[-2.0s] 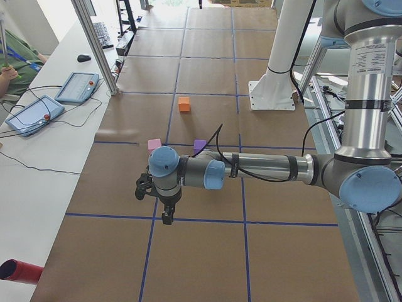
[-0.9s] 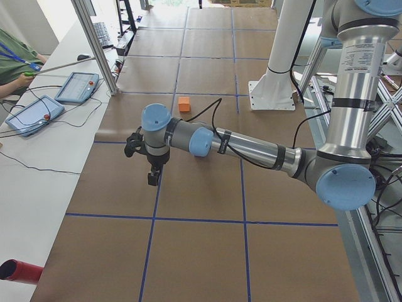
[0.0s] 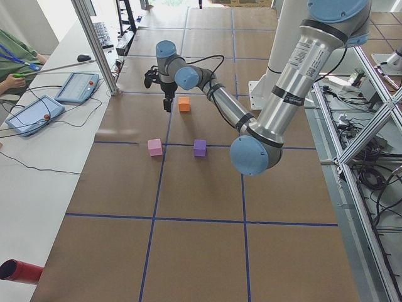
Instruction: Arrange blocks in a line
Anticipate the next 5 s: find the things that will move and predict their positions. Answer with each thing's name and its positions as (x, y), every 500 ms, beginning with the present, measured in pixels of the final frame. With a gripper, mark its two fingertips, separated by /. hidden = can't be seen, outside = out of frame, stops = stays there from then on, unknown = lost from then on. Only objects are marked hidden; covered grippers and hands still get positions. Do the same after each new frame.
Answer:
orange block: (184, 104) (184, 104) (184, 104) (184, 104) (184, 104) (184, 104) (184, 104) (183, 107) (183, 110) (182, 115) (179, 127)
robot's left gripper: (169, 112)/(173, 99) (181, 99)/(184, 87) (183, 98)/(184, 87) (184, 102)/(185, 92) (185, 105)/(185, 95) (184, 107)/(185, 97) (186, 108)/(186, 99) (182, 102)/(182, 96) (185, 102)/(184, 95) (183, 120)/(184, 113) (179, 135)/(181, 127)

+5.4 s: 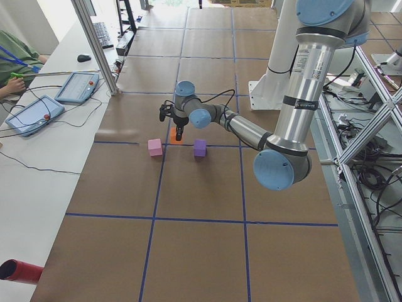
orange block: (177, 136) (177, 140) (177, 143) (177, 145) stops
robot's left gripper: (178, 140)/(179, 133) (178, 144)/(179, 137) (178, 148)/(180, 141) (178, 149)/(180, 142) (180, 150)/(182, 141) (178, 151)/(182, 138) (162, 142)/(168, 129) (145, 149)/(154, 135) (149, 192)/(158, 173) (164, 223)/(172, 202) (167, 223)/(175, 202)

